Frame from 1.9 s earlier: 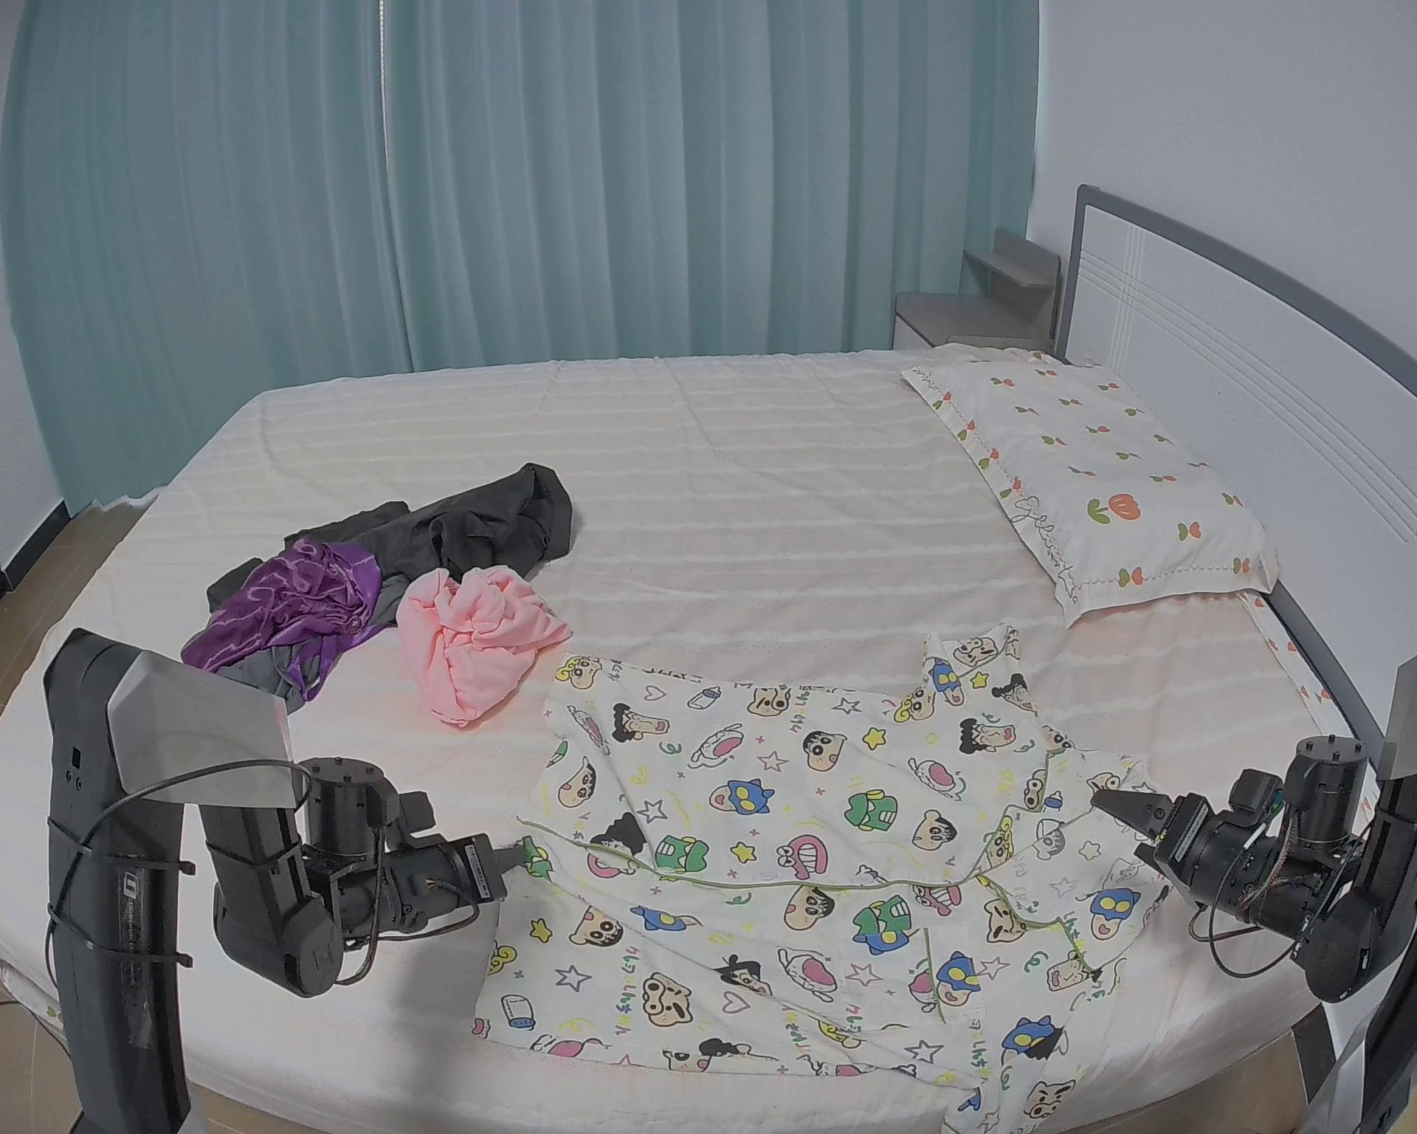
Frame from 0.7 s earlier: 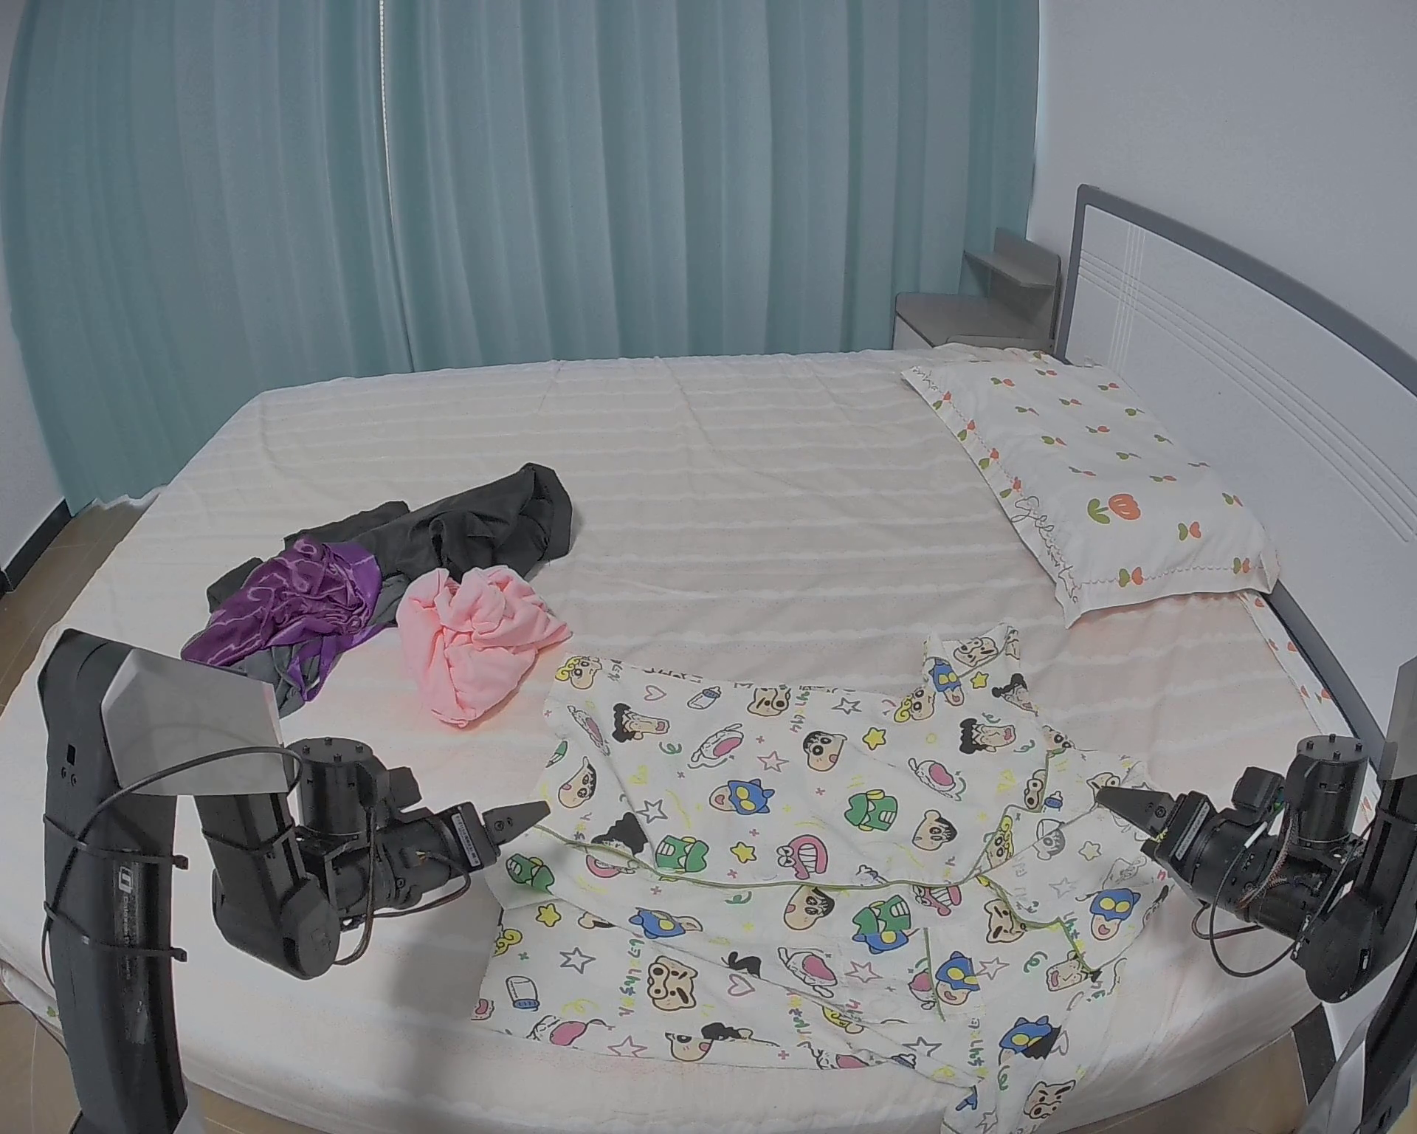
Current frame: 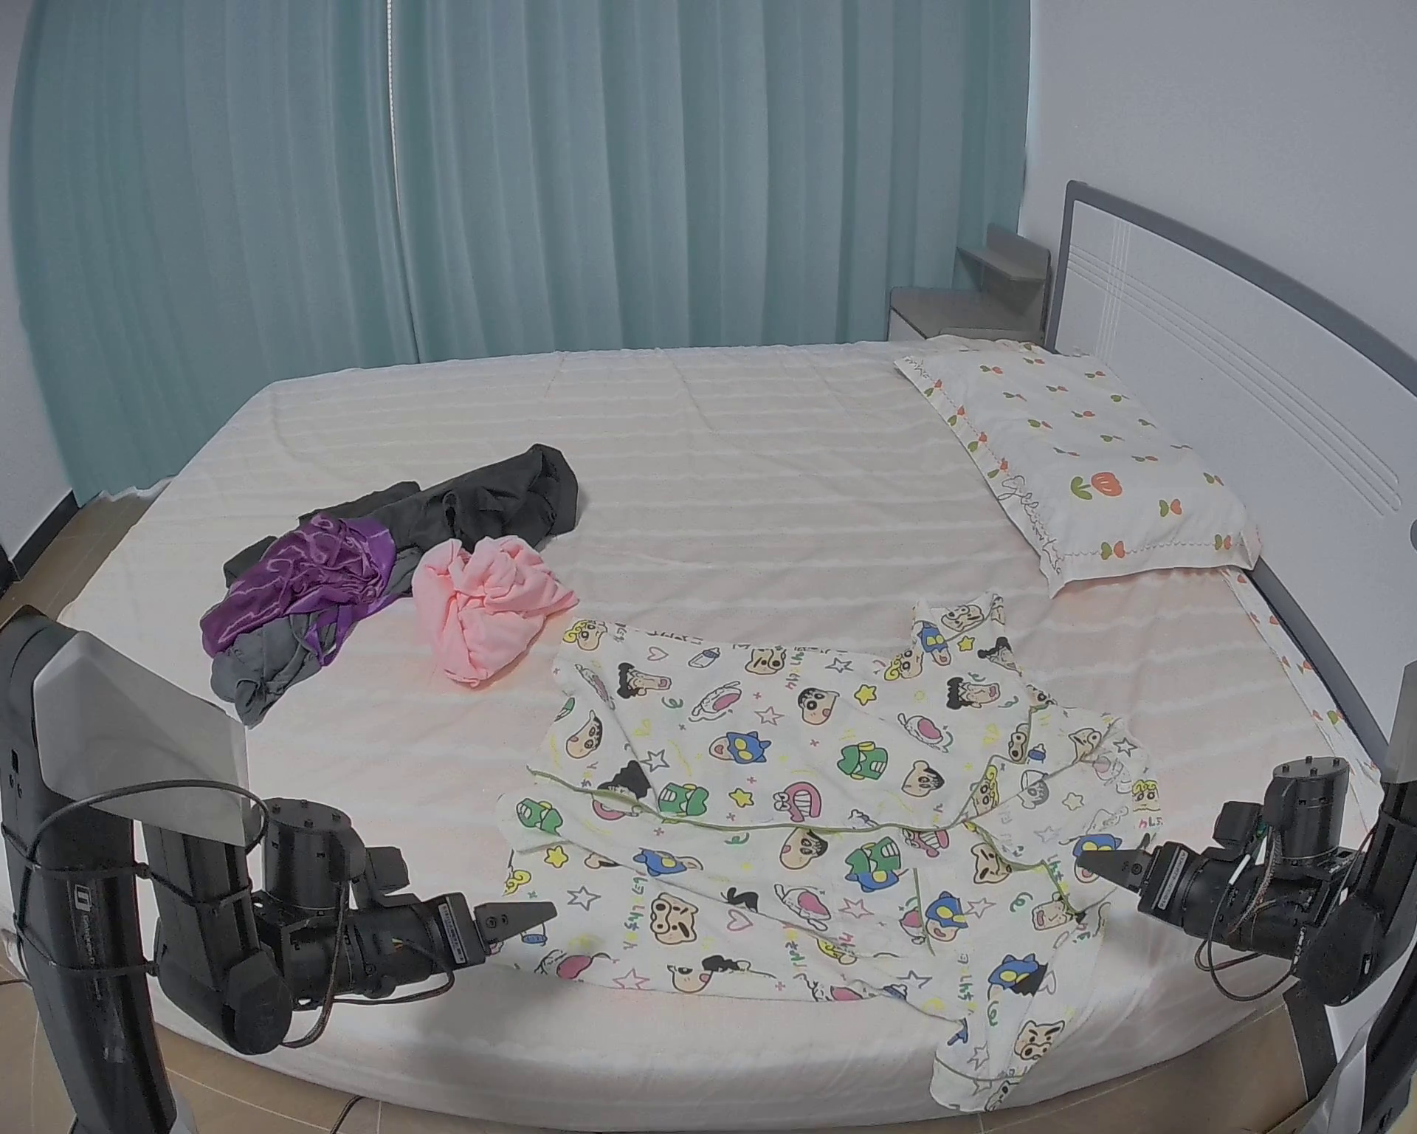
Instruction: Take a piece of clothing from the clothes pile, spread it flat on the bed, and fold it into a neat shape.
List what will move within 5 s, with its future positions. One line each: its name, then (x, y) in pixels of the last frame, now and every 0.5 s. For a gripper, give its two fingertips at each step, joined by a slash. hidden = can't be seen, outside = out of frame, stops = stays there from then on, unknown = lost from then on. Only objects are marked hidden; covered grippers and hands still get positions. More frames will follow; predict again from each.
white cartoon-print pajama shirt: (828, 824) (821, 773) (821, 769) (821, 769) (818, 769) (808, 776) (804, 781) stops
robot's left gripper: (480, 938)/(554, 919) (483, 894)/(560, 872) (497, 870)/(574, 849) (534, 860)/(537, 859) (513, 886)/(517, 885) (474, 916)/(478, 915) (463, 941)/(467, 941) (462, 941)/(466, 941) (461, 944)/(465, 944) stops
robot's right gripper: (1084, 861)/(1145, 891) (1080, 869)/(1142, 897) (1072, 877)/(1136, 903) (1051, 925)/(1123, 937) (1020, 975)/(1097, 965) (997, 966)/(1073, 955) (984, 965)/(1058, 953) (1029, 961)/(1032, 961) (1065, 942)/(1068, 942) (1083, 947)/(1087, 947) (1087, 963)/(1091, 962)

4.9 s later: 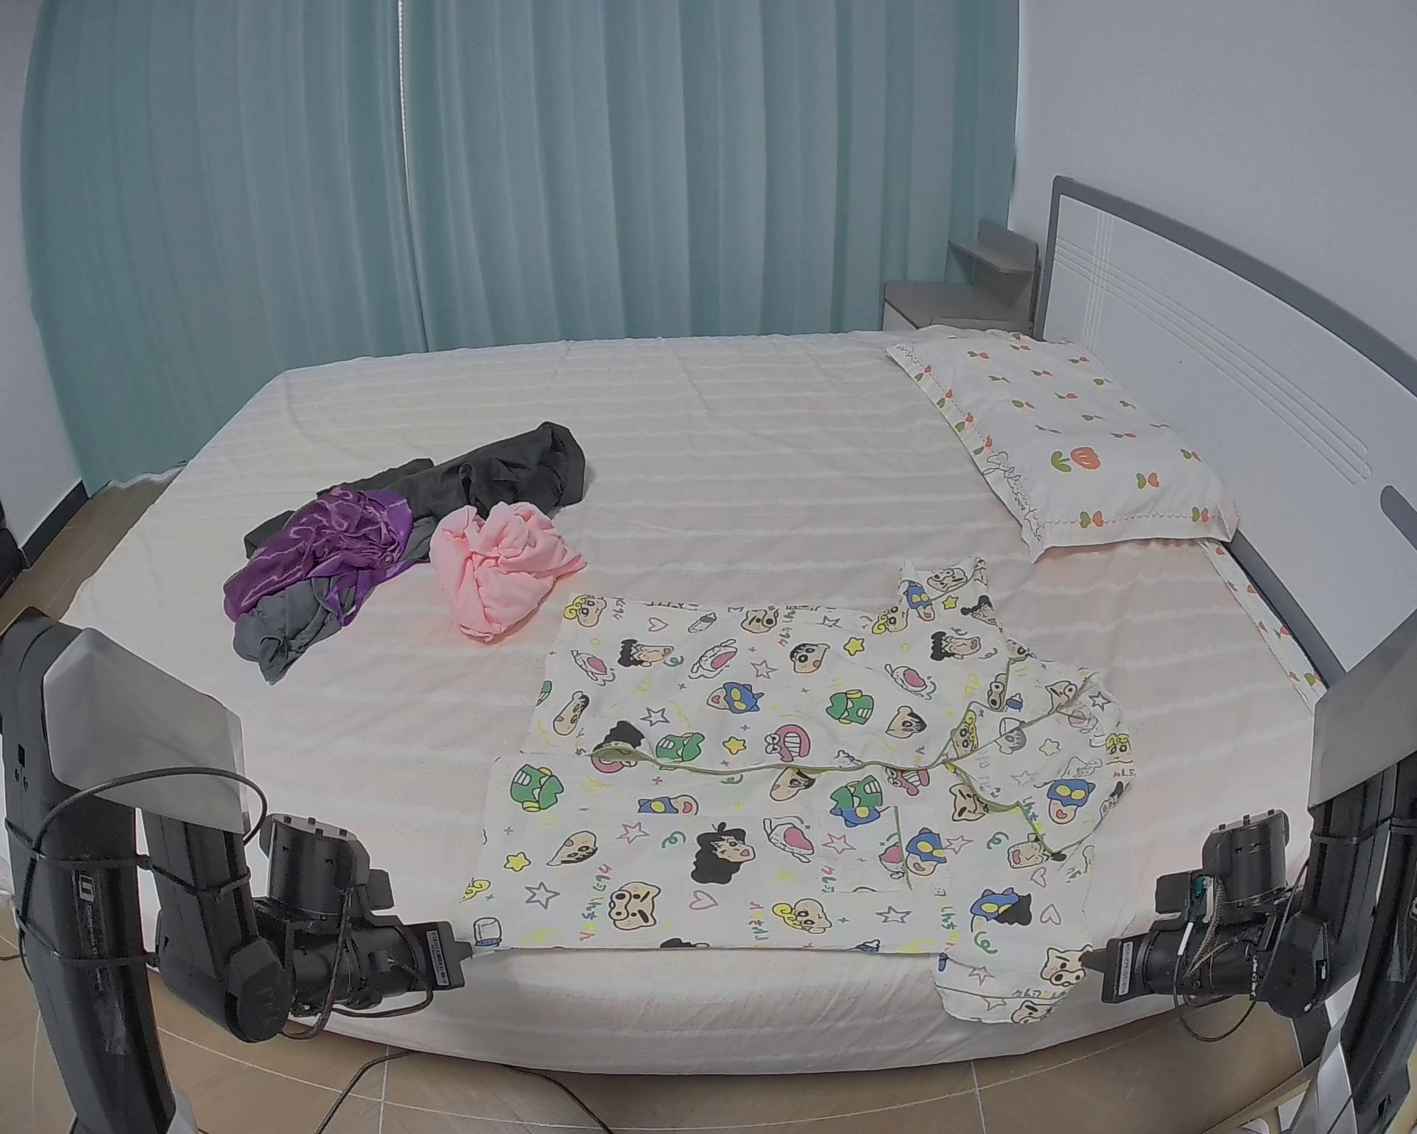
white cartoon-print pajama shirt: (804, 786) (804, 786) (804, 792) (804, 822) (806, 888) (762, 895) (734, 903) (733, 910) (733, 923) (733, 940) (733, 952)
robot's left gripper: (460, 952)/(464, 952) (421, 961)/(503, 951) (413, 892)/(476, 837) (419, 881)/(478, 823) (437, 892)/(499, 837) (451, 902)/(515, 848) (452, 902)/(514, 845) (445, 899)/(506, 841) (443, 896)/(505, 837) stops
robot's right gripper: (1088, 961)/(1091, 960) (1058, 958)/(1126, 946) (1063, 881)/(1137, 886) (1060, 861)/(1134, 865) (1060, 861)/(1133, 865) (1054, 865)/(1128, 868) (1046, 835)/(1118, 847) (1001, 733)/(1074, 759) (980, 715)/(1052, 742) (956, 679)/(1026, 709) (932, 690)/(1001, 720)

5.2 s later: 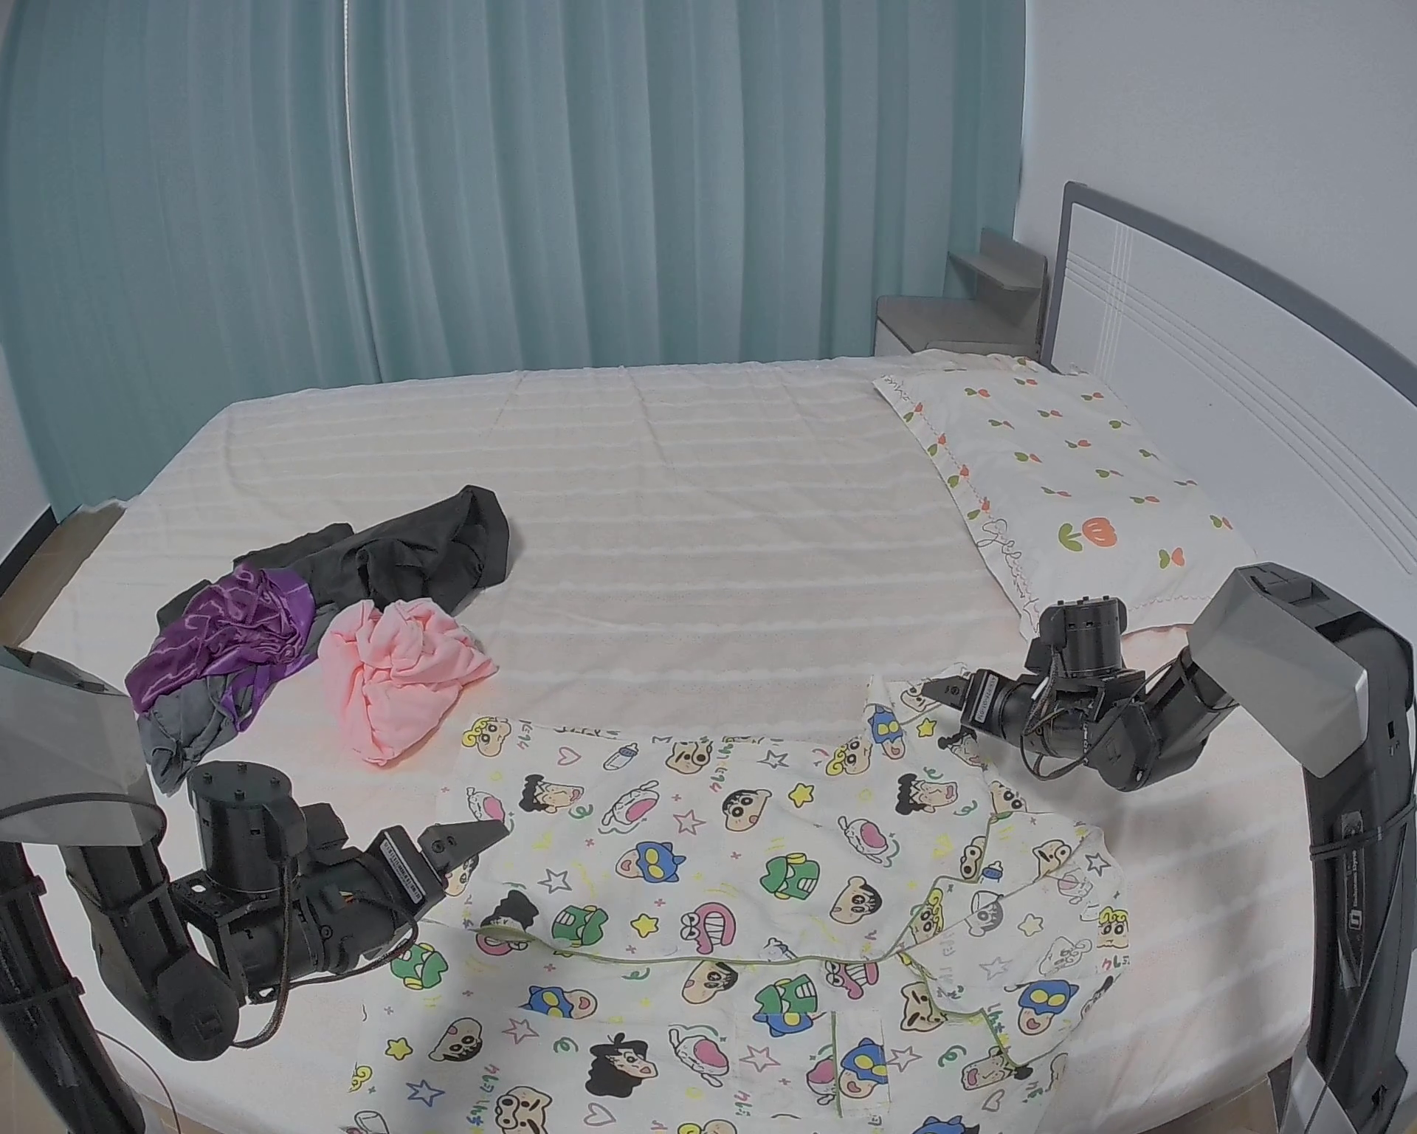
white cartoon-print pajama shirt: (733, 963) (733, 964) (733, 961) (733, 959) (733, 959) (733, 957) (733, 950) (733, 946) (733, 948) (733, 910) (736, 850)
robot's left gripper: (441, 891)/(501, 831) (442, 895)/(503, 835) (442, 894)/(503, 834) (442, 893)/(503, 833) (444, 897)/(504, 837) (445, 894)/(506, 835) (444, 894)/(504, 835) (444, 893)/(505, 834) (445, 894)/(506, 835) (441, 898)/(502, 839) (428, 916)/(491, 862)
robot's right gripper: (927, 692)/(996, 721) (949, 717)/(965, 723) (989, 687)/(992, 688) (987, 675)/(995, 679) (929, 664)/(998, 698) (949, 678)/(953, 679) (980, 635)/(983, 637) (988, 625)/(991, 626) (972, 641)/(1039, 679) (1021, 691)/(1086, 741) (1059, 831)/(1120, 877)

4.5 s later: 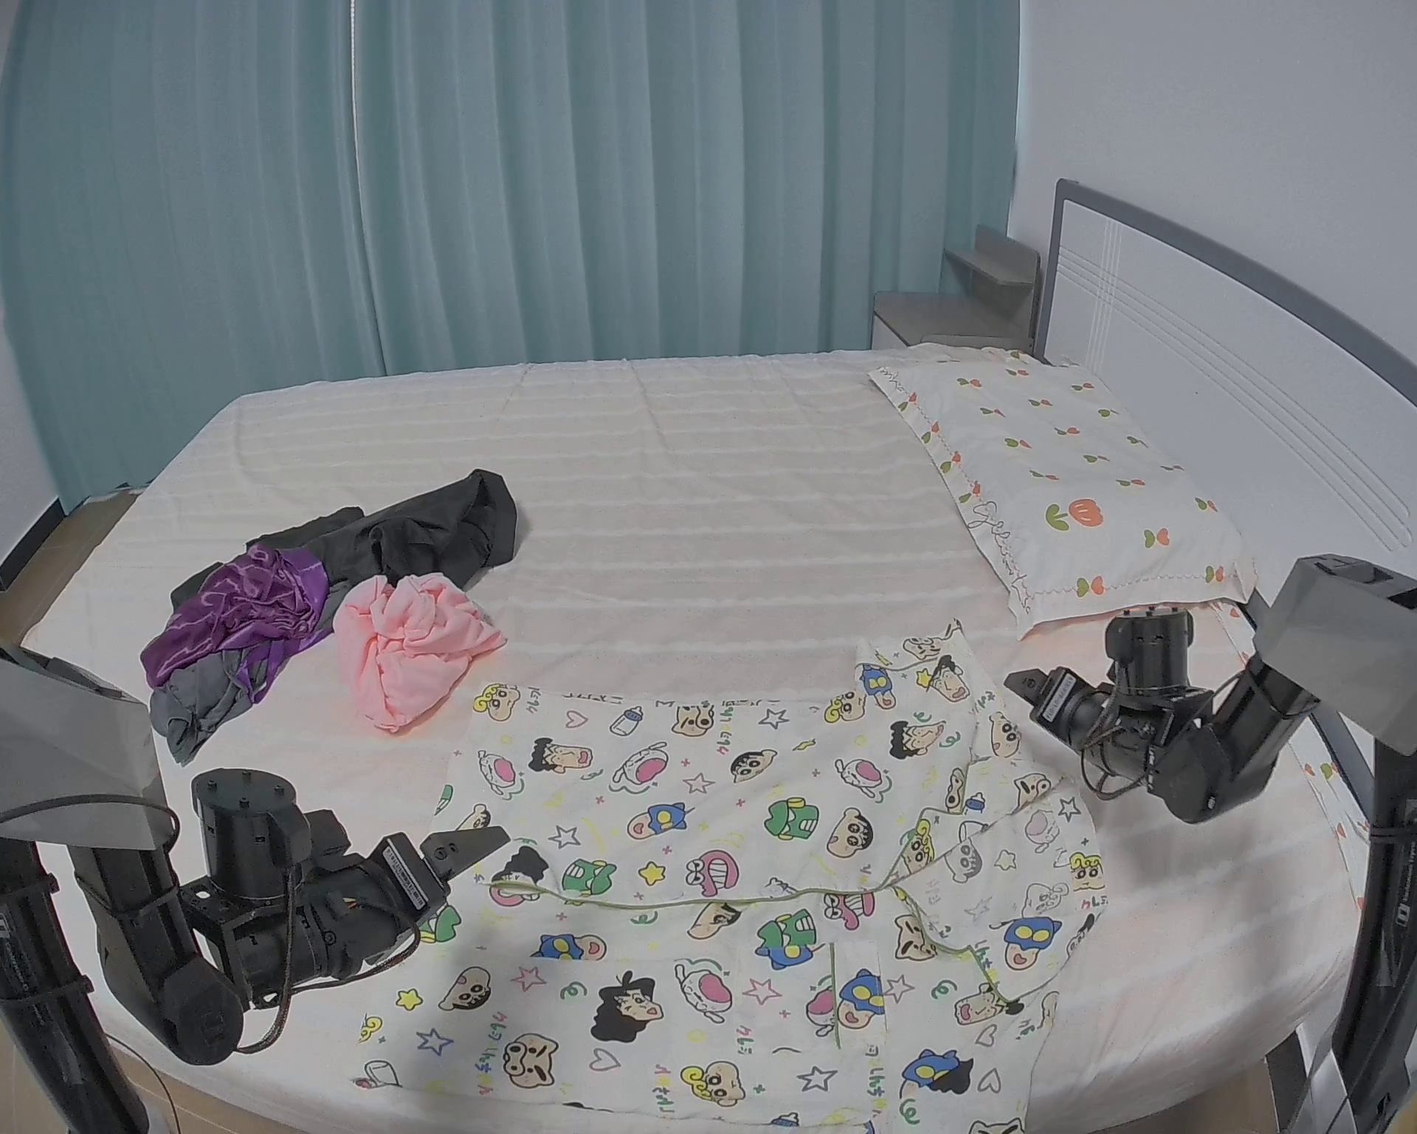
white cartoon-print pajama shirt: (733, 910) (736, 850) (738, 790) (740, 766) stops
robot's left gripper: (441, 898)/(502, 839) (428, 916)/(491, 862) (418, 937)/(490, 895) (413, 947)/(485, 906) (413, 942)/(485, 900) (413, 941)/(484, 899) (411, 939)/(483, 898) (403, 942)/(480, 911) (412, 916)/(486, 883) (399, 929)/(476, 903) (389, 905)/(468, 878)
robot's right gripper: (1021, 691)/(1086, 741) (1059, 831)/(1120, 877) (994, 930)/(1071, 940) (946, 1022)/(1029, 988) (913, 1010)/(994, 974) (940, 977)/(954, 971) (960, 975)/(964, 974) (984, 1013)/(988, 1012) (984, 1006)/(987, 1005) stops

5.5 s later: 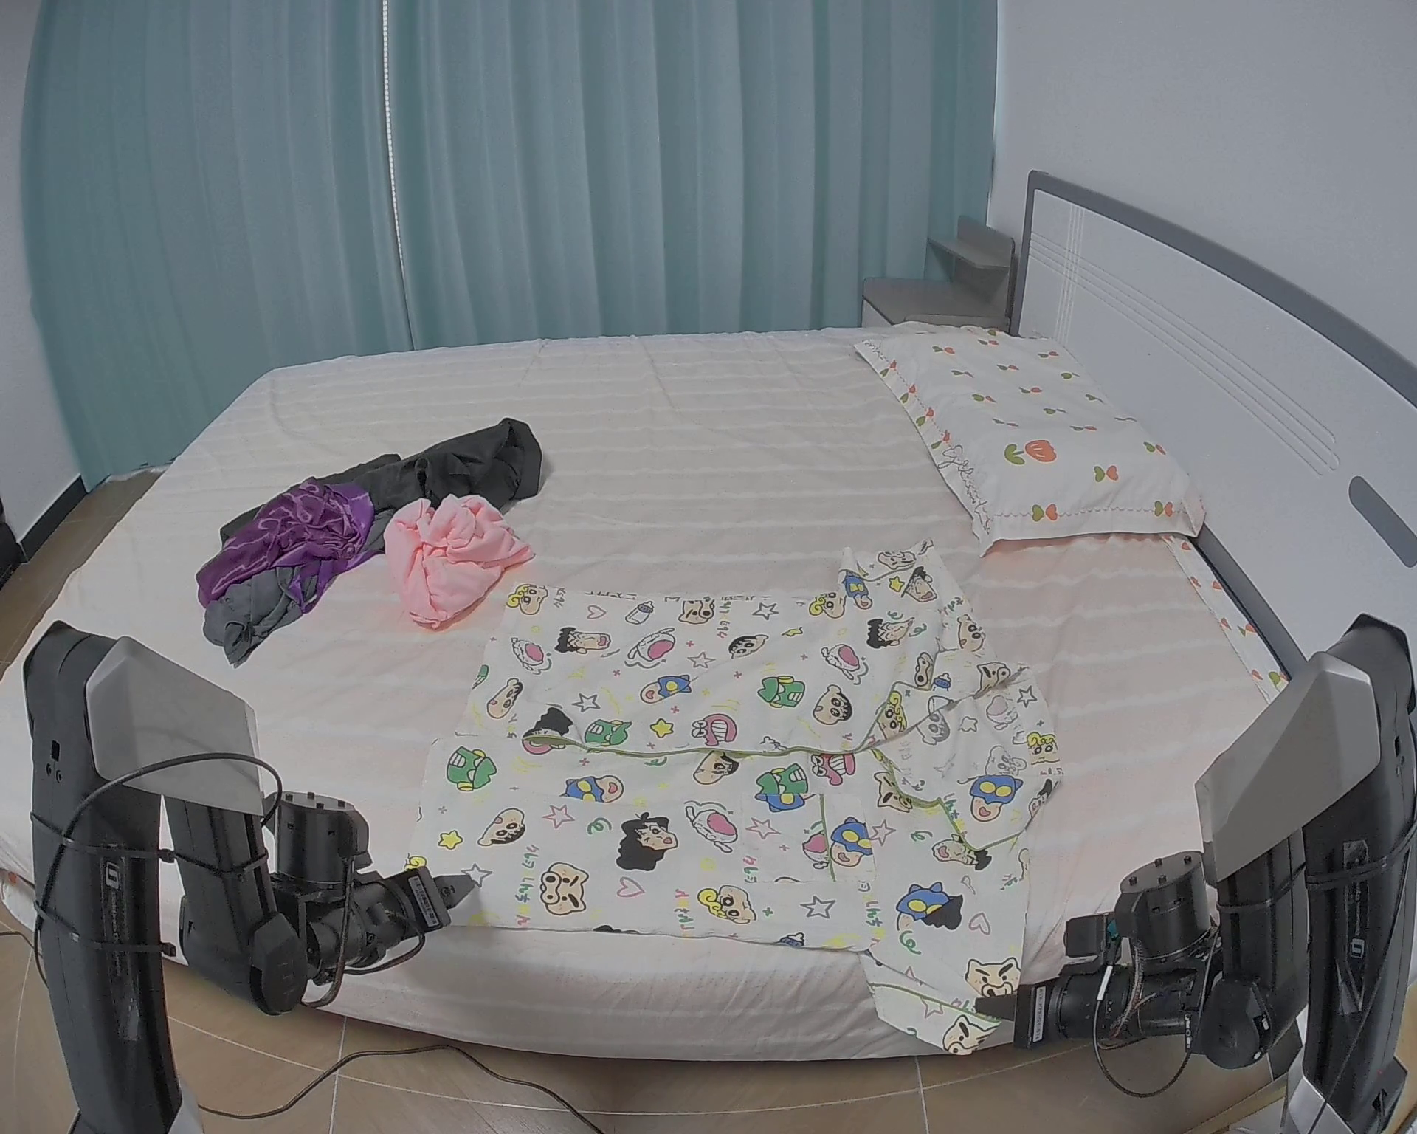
robot's left gripper: (407, 899)/(458, 882) (424, 895)/(428, 894) (409, 900)/(413, 899) (393, 904)/(397, 903) (400, 906)/(404, 905) (384, 903)/(460, 897) (424, 901)/(499, 895) (437, 898)/(507, 893) (458, 909)/(462, 909) (420, 904)/(425, 904) (422, 914)/(426, 914)
robot's right gripper: (981, 1004)/(984, 1003) (985, 994)/(989, 994) (993, 1004)/(997, 1003) (999, 1034)/(1003, 1033) (1002, 1033)/(1006, 1031) (995, 1040)/(999, 1038) (989, 1047)/(993, 1045) (989, 1047)/(993, 1045) (991, 1047)/(994, 1045) (1002, 1054)/(1006, 1052) (1002, 1059)/(1006, 1057)

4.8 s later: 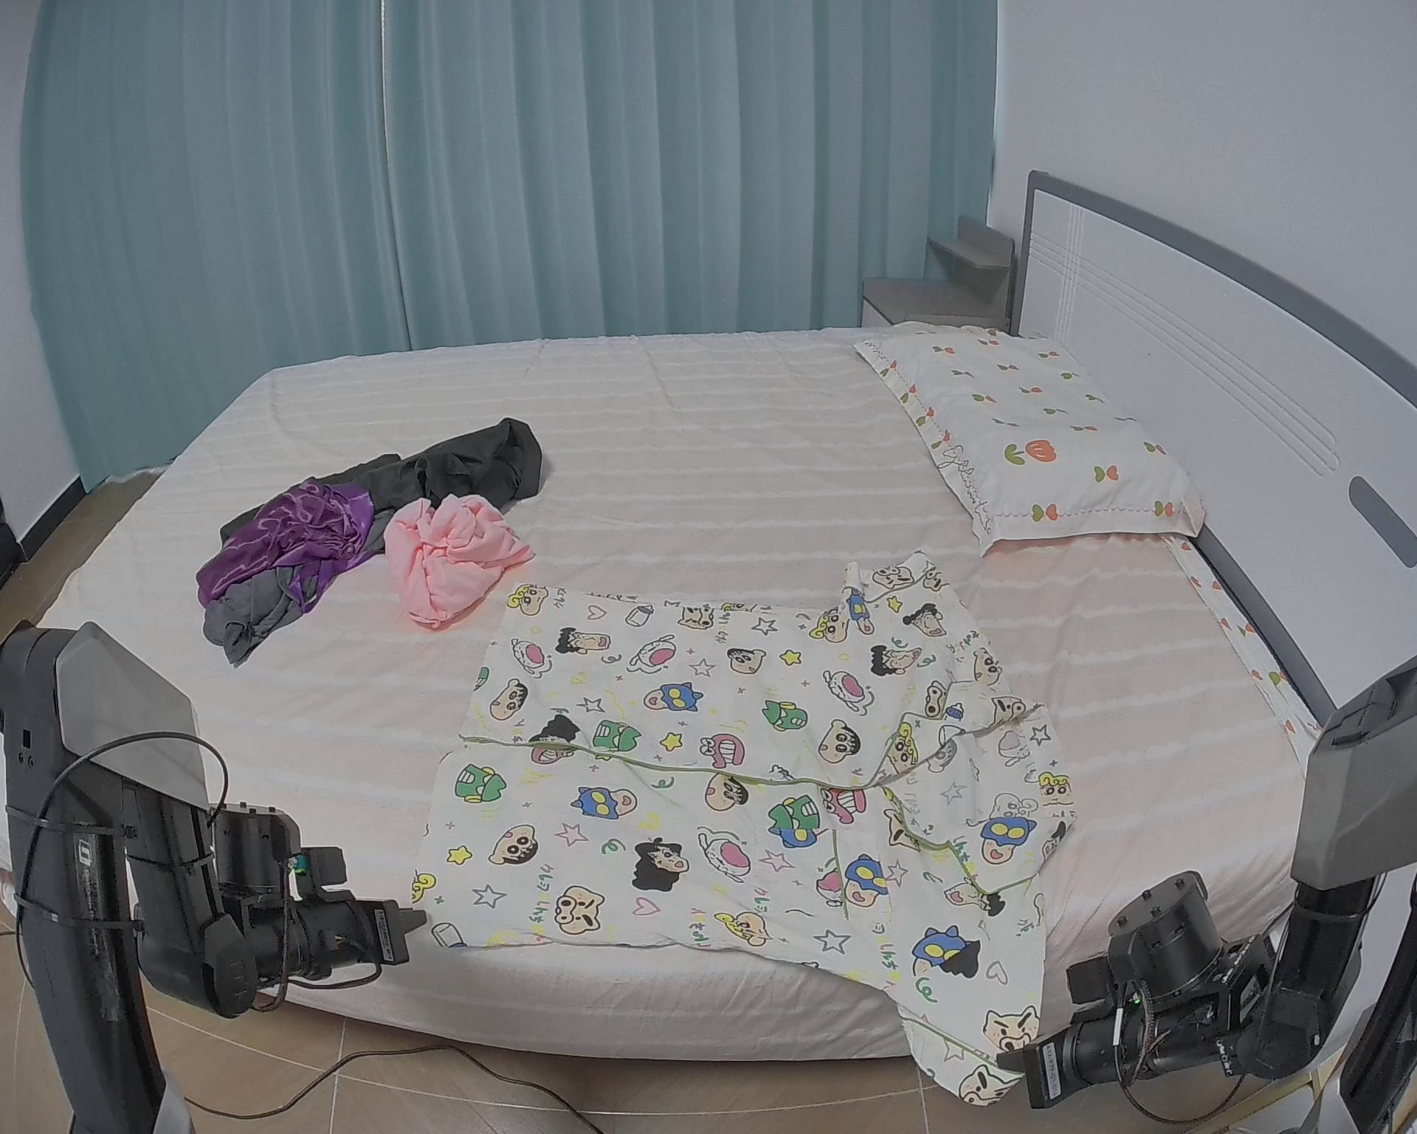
white cartoon-print pajama shirt: (757, 795) (757, 795) (757, 795) (756, 795) (755, 794) (755, 787) (756, 770) (757, 758) (762, 775) (759, 795) (757, 790)
robot's left gripper: (417, 915)/(422, 915) (402, 913)/(458, 915) (434, 903)/(512, 913) (464, 919)/(467, 919) (436, 914)/(439, 914) (432, 872)/(436, 870) (446, 864)/(449, 861) (440, 869)/(444, 867) (430, 899)/(434, 896) (416, 937)/(421, 935) (431, 925)/(436, 923)
robot's right gripper: (1002, 1060)/(1006, 1058) (1001, 1058)/(1005, 1056) (1000, 1058)/(1004, 1056) (998, 1054)/(1002, 1052) (1003, 1056)/(1007, 1053) (998, 985)/(1002, 983) (1020, 895)/(1024, 894) (1047, 881)/(1050, 880) (1063, 943)/(1067, 941) (1074, 980)/(1078, 978) (1071, 978)/(1075, 976)

